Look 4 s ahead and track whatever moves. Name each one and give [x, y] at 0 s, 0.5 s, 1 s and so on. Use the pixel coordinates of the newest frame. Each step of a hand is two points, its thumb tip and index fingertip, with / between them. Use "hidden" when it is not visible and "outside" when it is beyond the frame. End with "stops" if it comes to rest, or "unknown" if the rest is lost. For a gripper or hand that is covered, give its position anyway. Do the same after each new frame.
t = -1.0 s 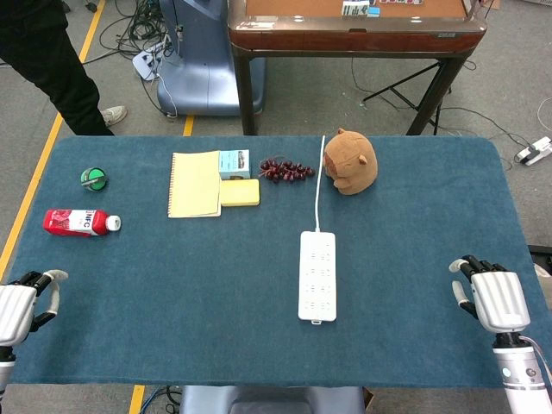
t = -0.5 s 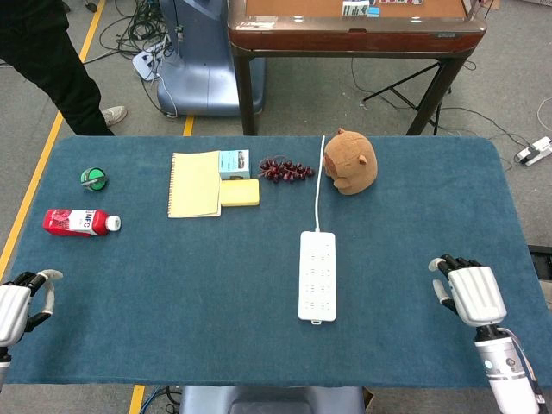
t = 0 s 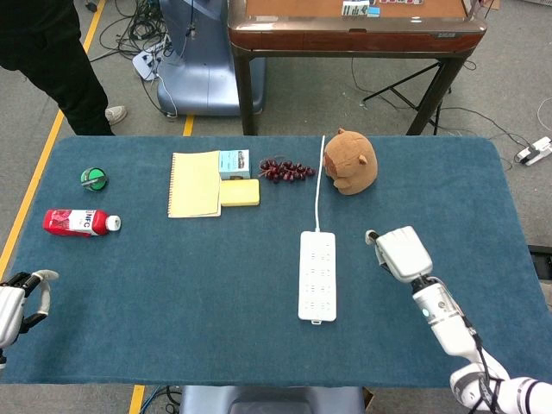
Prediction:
right robot hand: [377, 248]/[368, 241] [338, 239]/[329, 229] [328, 243]/[320, 232] [323, 245]/[315, 235] [321, 246]/[314, 236] [320, 246]/[314, 236] [342, 250]/[336, 238] [397, 259]/[390, 242] [451, 275]/[445, 255]

